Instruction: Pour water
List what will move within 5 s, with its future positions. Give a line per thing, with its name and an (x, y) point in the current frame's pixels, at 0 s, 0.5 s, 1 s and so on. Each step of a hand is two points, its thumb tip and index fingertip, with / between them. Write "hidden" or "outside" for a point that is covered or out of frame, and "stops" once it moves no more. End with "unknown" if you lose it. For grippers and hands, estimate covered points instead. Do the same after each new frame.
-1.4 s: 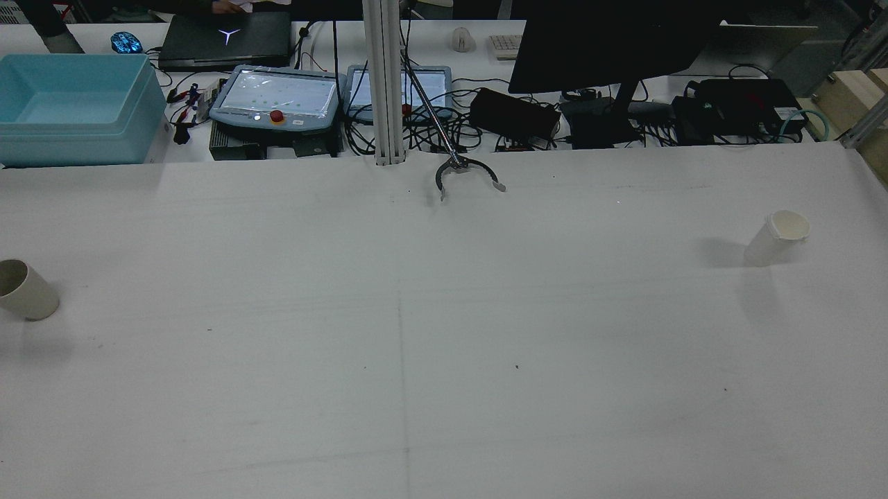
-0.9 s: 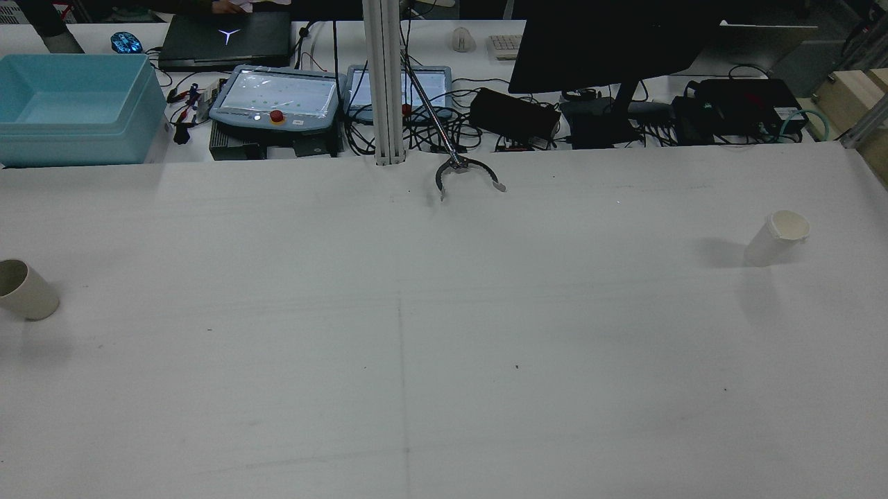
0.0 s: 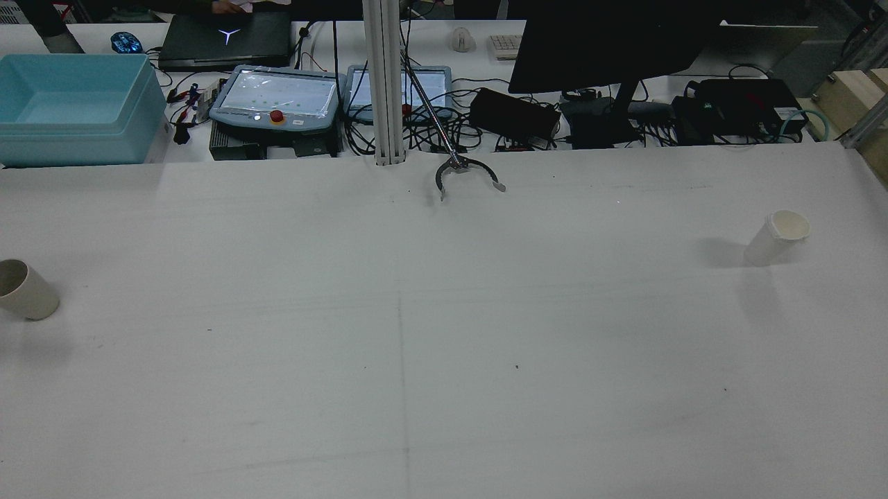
left robot hand: outside outside outside outside outside outside outside (0, 328)/(15, 227) (10, 325)/(25, 227) (19, 327)/(36, 226) (22, 328)/(39, 226)
human hand: outside outside outside (426, 27)/(419, 33) (477, 35)/(464, 43) stops

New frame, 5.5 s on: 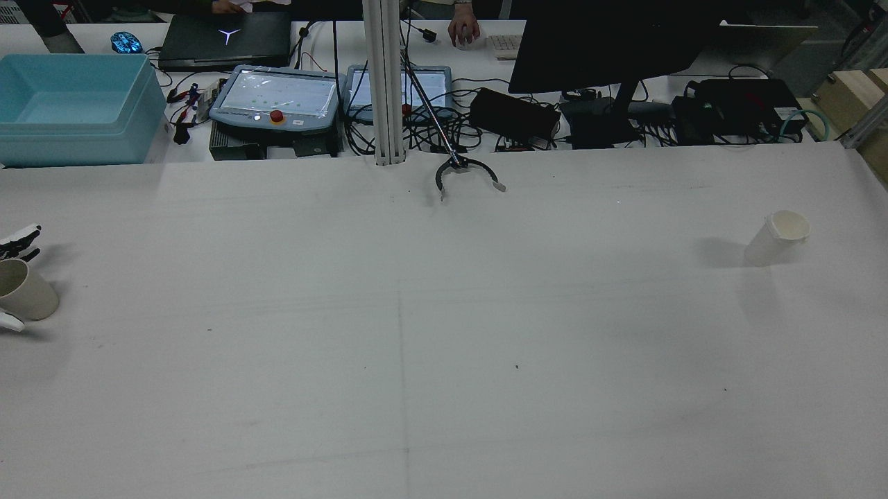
left robot hand: (24, 328)/(40, 227) (31, 328)/(48, 231) (39, 328)/(55, 234) (43, 328)/(59, 236) (46, 320)/(56, 243) (49, 310)/(51, 253) (53, 300)/(45, 261) (51, 295)/(40, 253) stops
human hand: (480, 35)/(470, 43) (480, 35)/(470, 43) (480, 35)/(470, 43) (480, 35)/(470, 43) (479, 35)/(469, 43) (477, 35)/(467, 44) (476, 35)/(465, 44) (475, 35)/(463, 44) (475, 35)/(463, 44) (477, 35)/(467, 43) (475, 10)/(465, 17)

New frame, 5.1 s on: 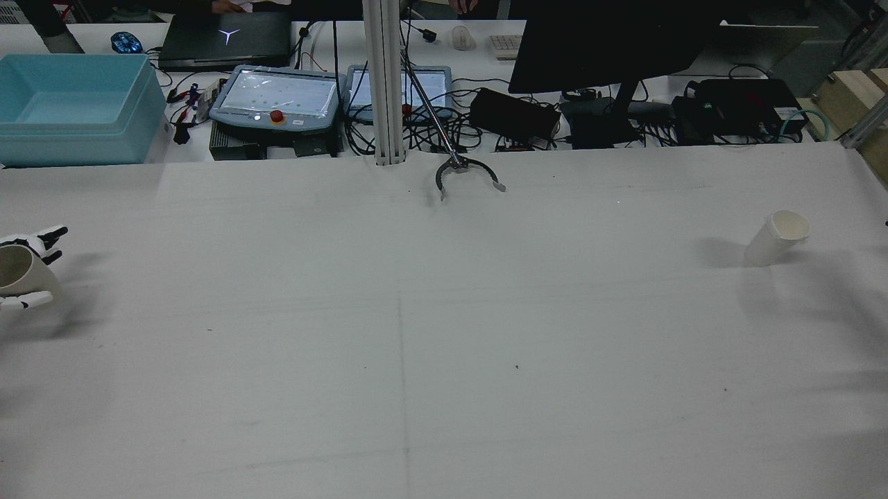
right robot hand: outside outside (873, 239)/(854, 195) (838, 246)/(825, 200) (812, 260)/(804, 212) (808, 259)/(801, 213) (795, 252)/(790, 207) (785, 247)/(779, 202) (775, 243)/(768, 197) (765, 239)/(758, 193) (756, 234)/(750, 193)
human hand: (475, 6)/(465, 12) (420, 18)/(413, 28) outside (416, 28)/(406, 39) (423, 10)/(413, 18) (422, 6)/(412, 12) outside outside outside (418, 28)/(411, 41) (415, 42)/(408, 58)

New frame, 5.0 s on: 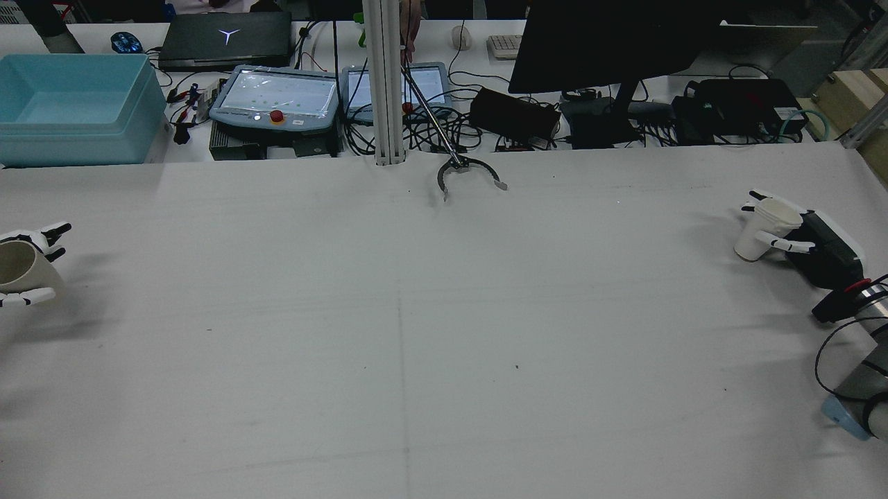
beige paper cup: (26, 270) (26, 270) (24, 272) (25, 272) (43, 263) (89, 247) (137, 242) (204, 252) (248, 262) (282, 272) (326, 272)
white paper cup: (767, 229) (766, 228) (773, 232) (775, 233) (787, 226) (809, 209) (802, 188) (778, 162) (752, 133) (726, 102) (700, 74)
left robot hand: (54, 292)/(44, 251) (54, 293)/(44, 251) (51, 294)/(43, 252) (53, 295)/(43, 252) (75, 287)/(68, 244) (118, 271)/(114, 227) (167, 266)/(164, 222) (230, 279)/(231, 238) (273, 290)/(275, 249) (306, 300)/(309, 259) (349, 300)/(352, 259)
right robot hand: (756, 234)/(751, 193) (750, 234)/(741, 198) (748, 235)/(743, 224) (749, 239)/(750, 223) (759, 236)/(762, 220) (781, 217)/(780, 204) (772, 196)/(771, 182) (747, 172)/(745, 160) (720, 147)/(718, 132) (692, 121)/(690, 101) (666, 97)/(664, 74)

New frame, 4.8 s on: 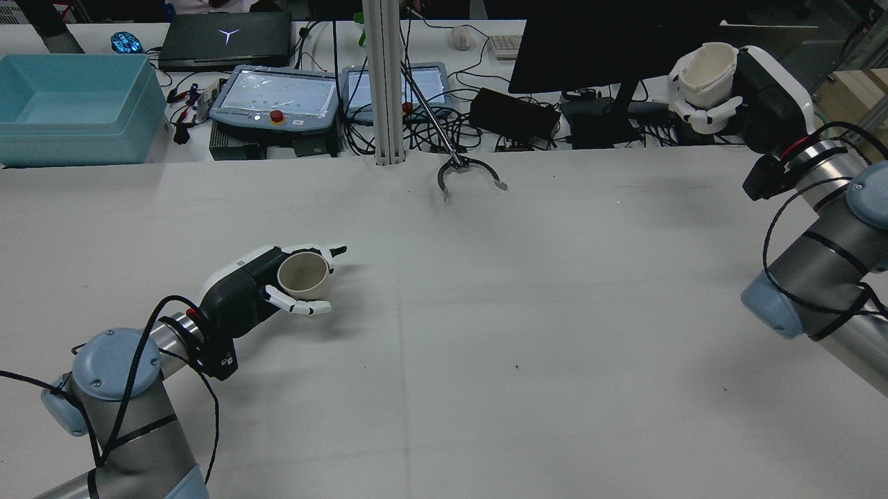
beige paper cup: (305, 279) (369, 259) (393, 249) (415, 256) (419, 252) (426, 244) (435, 236) (444, 228) (451, 223) (450, 222) (444, 209)
white paper cup: (708, 82) (684, 58) (650, 49) (592, 47) (547, 69) (515, 98) (495, 135) (482, 161) (479, 175) (485, 173) (550, 125)
left robot hand: (329, 306)/(332, 266) (391, 286)/(394, 245) (417, 277)/(420, 235) (437, 284)/(440, 243) (441, 279)/(444, 238) (449, 271)/(452, 230) (458, 262)/(461, 222) (469, 255)/(470, 214) (476, 249)/(475, 209) (476, 248)/(475, 208) (471, 236)/(472, 190)
right robot hand: (673, 104)/(672, 80) (652, 84)/(649, 59) (619, 83)/(619, 58) (563, 83)/(562, 56) (528, 110)/(519, 71) (507, 139)/(488, 96) (495, 173)/(473, 117) (483, 197)/(463, 131) (483, 209)/(462, 144) (491, 208)/(469, 142) (544, 166)/(517, 113)

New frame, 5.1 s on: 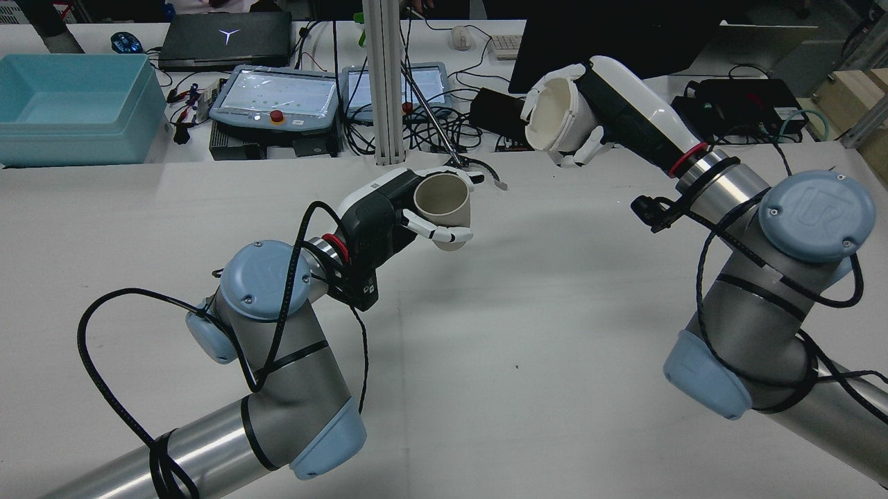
beige paper cup: (443, 207) (422, 202) (394, 215) (351, 216) (258, 165) (202, 142) (182, 151) (162, 171) (136, 204) (105, 234) (92, 247)
white paper cup: (562, 116) (656, 52) (774, 33) (851, 28) hidden hidden hidden hidden hidden hidden hidden
left robot hand: (470, 234)/(472, 187) (449, 228)/(449, 181) (420, 242)/(421, 196) (377, 242)/(378, 198) (287, 190)/(286, 146) (230, 168)/(231, 123) (207, 177)/(210, 132) (187, 198)/(190, 155) (160, 231)/(164, 189) (129, 259)/(133, 220) (115, 272)/(120, 235)
right robot hand: (554, 158)/(526, 108) (638, 101)/(612, 47) (732, 54)/(734, 17) (806, 47)/(813, 17) outside outside outside outside outside outside outside

